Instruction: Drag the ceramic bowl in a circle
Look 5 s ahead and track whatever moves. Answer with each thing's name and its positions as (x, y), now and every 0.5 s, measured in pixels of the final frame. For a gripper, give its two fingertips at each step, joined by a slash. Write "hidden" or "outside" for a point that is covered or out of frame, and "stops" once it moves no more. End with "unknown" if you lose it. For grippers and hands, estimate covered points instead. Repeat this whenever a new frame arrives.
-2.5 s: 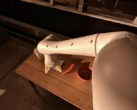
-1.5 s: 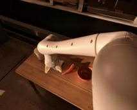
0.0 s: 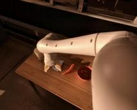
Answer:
red ceramic bowl: (86, 73) (86, 73) (86, 73) (86, 73) (86, 73) (86, 73) (86, 73) (86, 73) (85, 74) (86, 74) (81, 75)
robot's right gripper: (48, 72)/(61, 71) (51, 66)/(64, 66) (57, 65)/(70, 67) (63, 66)/(76, 67) (67, 66)/(79, 67) (71, 68)/(83, 70) (71, 72)/(83, 74) (73, 73)/(82, 75) (77, 72)/(79, 72) (78, 72)/(78, 72) (73, 74)/(73, 74)

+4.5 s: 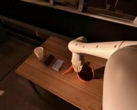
red ceramic bowl: (86, 74) (81, 75) (78, 77) (82, 81) (87, 81) (90, 77) (89, 72) (86, 71) (80, 71) (74, 71) (76, 77)
robot's right gripper: (78, 72)/(78, 72) (73, 74)/(73, 74) (70, 75)/(71, 75) (74, 78)/(75, 78) (79, 78)/(80, 78) (82, 75)/(83, 75) (82, 71)/(83, 71) (79, 69)/(80, 69) (73, 69)/(74, 69) (67, 71)/(68, 71) (67, 76)/(68, 76)

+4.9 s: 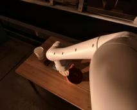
red ceramic bowl: (74, 76) (80, 81) (87, 81) (92, 79) (95, 76) (97, 74) (93, 69) (86, 66) (80, 68) (76, 73) (80, 78)
robot's right gripper: (66, 75)/(67, 75) (72, 79)/(73, 79) (79, 78)/(80, 78) (85, 75)/(86, 75) (88, 72)/(89, 73) (90, 70)/(91, 70) (86, 66)/(87, 66) (79, 64)/(80, 64) (72, 67)/(73, 67) (67, 72)/(68, 72) (72, 77)/(73, 77)

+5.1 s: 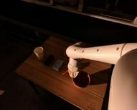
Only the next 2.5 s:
red ceramic bowl: (81, 79) (87, 80) (93, 81) (97, 81) (97, 77) (93, 73)
robot's right gripper: (74, 77)/(75, 78) (79, 80)/(80, 81) (85, 79)/(85, 79) (90, 79)/(91, 79) (90, 75)/(91, 75) (85, 70)/(86, 70)

